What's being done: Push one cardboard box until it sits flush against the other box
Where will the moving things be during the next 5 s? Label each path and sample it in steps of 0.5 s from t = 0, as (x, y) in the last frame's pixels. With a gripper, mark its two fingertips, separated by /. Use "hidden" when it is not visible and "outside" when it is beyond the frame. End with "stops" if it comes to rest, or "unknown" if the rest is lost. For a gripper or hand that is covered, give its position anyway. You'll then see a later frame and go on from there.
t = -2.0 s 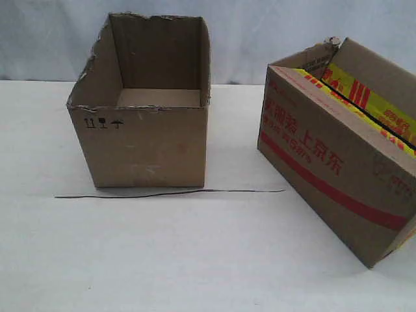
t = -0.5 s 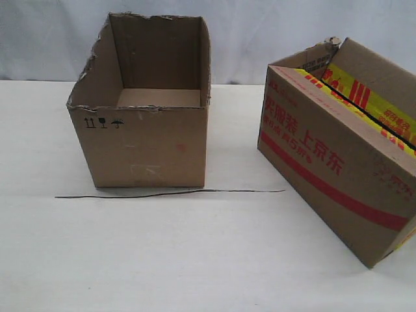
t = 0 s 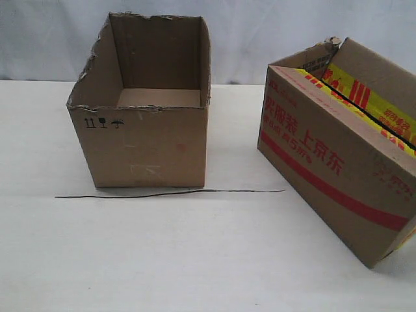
cardboard box with yellow tape: (352, 148) (351, 148) (341, 155) (316, 162) (299, 172) (293, 177) (292, 178) (292, 178) (287, 167) (279, 149) (270, 130)
robot's right gripper: outside outside outside (366, 127)/(366, 127) (337, 127)/(337, 127) (331, 123)/(331, 123) (344, 114)/(344, 114) (343, 286)/(343, 286) (313, 273)/(313, 273) (314, 224)/(314, 224) (289, 173)/(289, 173)

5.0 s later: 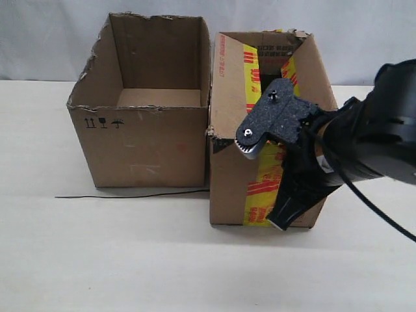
cardboard box with yellow tape: (270, 130) (269, 121) (268, 112) (266, 105) stops
robot's right gripper: (289, 173)/(289, 173) (300, 171)/(300, 171) (276, 153)/(276, 153) (288, 149)/(288, 149) (342, 81)/(342, 81) (339, 124)/(339, 124) (328, 129)/(328, 129) (329, 125)/(329, 125) (337, 121)/(337, 121) (380, 82)/(380, 82) (365, 87)/(365, 87)

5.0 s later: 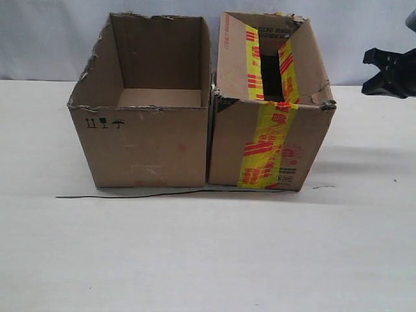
robot's right gripper: (365, 87)/(365, 87) (302, 87)/(302, 87) (289, 83)/(289, 83) (313, 81)/(313, 81) (307, 95)/(307, 95) (311, 101)/(311, 101) (404, 44)/(404, 44) outside outside outside outside

